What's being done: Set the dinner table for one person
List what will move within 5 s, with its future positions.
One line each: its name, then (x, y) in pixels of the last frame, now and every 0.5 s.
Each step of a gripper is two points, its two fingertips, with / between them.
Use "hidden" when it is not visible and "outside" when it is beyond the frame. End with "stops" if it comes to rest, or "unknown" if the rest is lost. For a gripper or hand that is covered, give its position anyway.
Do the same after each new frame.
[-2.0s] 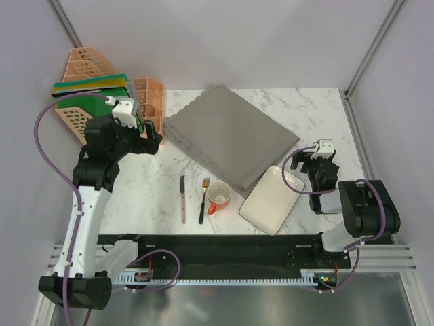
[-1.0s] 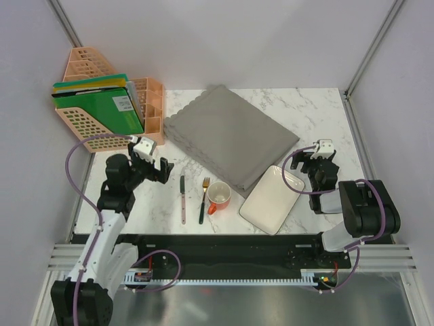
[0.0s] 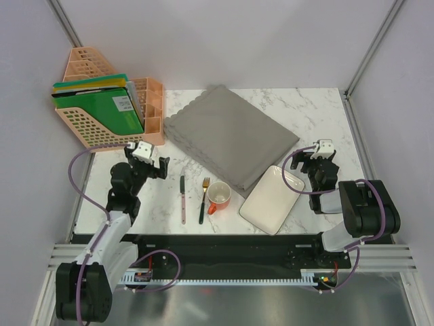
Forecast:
robot's left gripper: (146, 149)/(168, 157) (143, 158)/(164, 167) (150, 164)/(170, 174) (151, 170)/(169, 183) (156, 171)/(174, 182) (152, 163)/(172, 174) (153, 163)/(172, 174) (155, 162)/(172, 174) (135, 146)/(158, 158) (138, 156)/(160, 167) (140, 156)/(161, 167)
robot's right gripper: (294, 152)/(315, 152) (294, 152)/(315, 152) (294, 152)/(315, 152) (294, 152)/(315, 152) (294, 152)/(315, 152) (294, 152)/(314, 152) (293, 136)/(315, 130) (283, 149)/(299, 138) (287, 164)/(302, 157) (297, 197)/(297, 197) (283, 195)/(283, 195)

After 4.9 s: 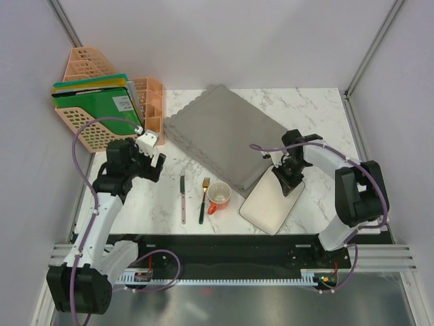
white rectangular plate: (272, 200) (272, 200) (286, 186) (298, 171) (315, 155) (324, 146) (323, 144) (323, 144) (323, 144) (323, 142) (323, 135)
robot's left gripper: (140, 156)/(161, 167) (139, 155)/(161, 166) (139, 158)/(160, 169) (138, 160)/(159, 171) (138, 161)/(159, 173) (139, 164)/(159, 176) (139, 164)/(160, 176) (139, 168)/(160, 179) stops
robot's right gripper: (284, 195)/(284, 195) (283, 194)/(283, 194) (296, 178)/(296, 178) (306, 162)/(306, 162) (320, 138)/(320, 138) (330, 130)/(330, 130) (324, 142)/(333, 141) (323, 157)/(323, 157) (324, 142)/(324, 142) (326, 126)/(326, 126) (328, 123)/(328, 123)

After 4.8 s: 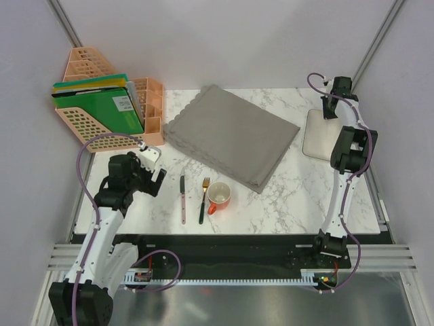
orange mug: (219, 196) (219, 196) (219, 196) (219, 196) (219, 196) (219, 196) (220, 198) (220, 202) (225, 191) (244, 163) (265, 134)
robot's left gripper: (140, 170)/(160, 181) (141, 168)/(161, 180) (142, 170)/(162, 182) (143, 171)/(163, 183) (143, 172)/(163, 184) (143, 173)/(163, 185) (142, 174)/(162, 186) (140, 177)/(160, 189) stops
robot's right gripper: (329, 120)/(329, 120) (315, 134)/(332, 132) (306, 180)/(315, 171) (260, 189)/(265, 181) (234, 178)/(239, 171) (227, 189)/(231, 182) (225, 199)/(228, 192) (222, 200)/(223, 198) (227, 186)/(228, 184) (254, 153)/(256, 151) (278, 129)/(280, 128)

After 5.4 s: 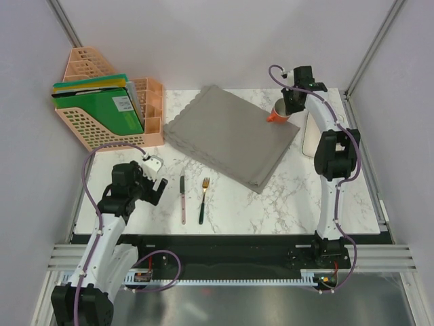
orange mug: (281, 111) (295, 110) (305, 110) (307, 110) (306, 110) (306, 110) (308, 109) stops
robot's left gripper: (141, 179)/(161, 190) (141, 180)/(161, 191) (141, 180)/(161, 192) (141, 181)/(161, 192) (141, 181)/(161, 192) (141, 181)/(161, 193) (141, 181)/(161, 193) (141, 181)/(161, 192) (141, 180)/(160, 192) (175, 174)/(175, 174) (202, 200)/(202, 200)
robot's right gripper: (288, 113)/(290, 112) (300, 115)/(302, 114) (318, 113)/(321, 113) (314, 113)/(317, 113) (308, 110)/(321, 110) (304, 109)/(317, 107) (309, 96)/(318, 96) (300, 112)/(311, 110) (290, 147)/(300, 141) (299, 184)/(299, 184) (296, 181)/(296, 181)

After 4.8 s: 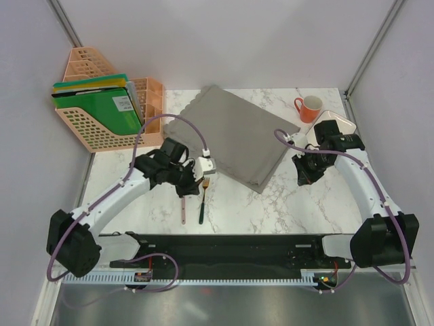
pink-handled knife: (182, 198) (182, 198) (182, 198) (182, 198) (179, 198) (172, 199) (168, 200) stops
gold fork with green handle: (203, 200) (203, 200) (203, 200) (203, 200) (192, 199) (174, 196) (170, 197) (170, 197) (170, 197) (170, 197) (167, 198)
robot's left gripper: (199, 192)/(199, 192) (209, 207)/(209, 207) (211, 192)/(216, 212) (217, 190)/(220, 210) (192, 188)/(199, 207) (168, 186)/(178, 204) (150, 186)/(162, 203) (154, 173)/(166, 192) (172, 192)/(172, 192) (178, 195)/(178, 195) (171, 194)/(171, 194)

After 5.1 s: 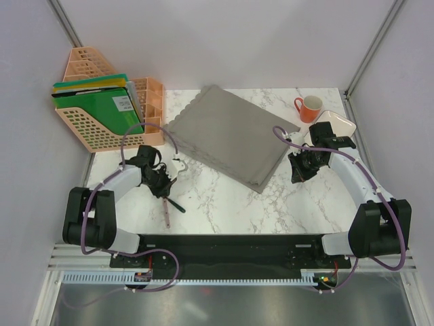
pink-handled knife: (165, 201) (160, 204) (158, 205) (158, 205) (158, 205) (158, 200) (152, 192) (140, 193) (128, 194) (128, 197) (128, 200)
gold fork with green handle: (166, 198) (158, 201) (155, 202) (155, 202) (155, 202) (155, 198) (152, 192) (140, 193) (127, 195) (128, 203) (129, 210)
robot's left gripper: (168, 194)/(168, 194) (151, 194)/(151, 194) (139, 193)/(143, 198) (136, 190)/(145, 203) (150, 192)/(156, 211) (154, 189)/(158, 199) (157, 192)/(157, 192) (144, 192)/(144, 192) (126, 198)/(126, 198) (123, 199)/(126, 203) (114, 178)/(130, 195)

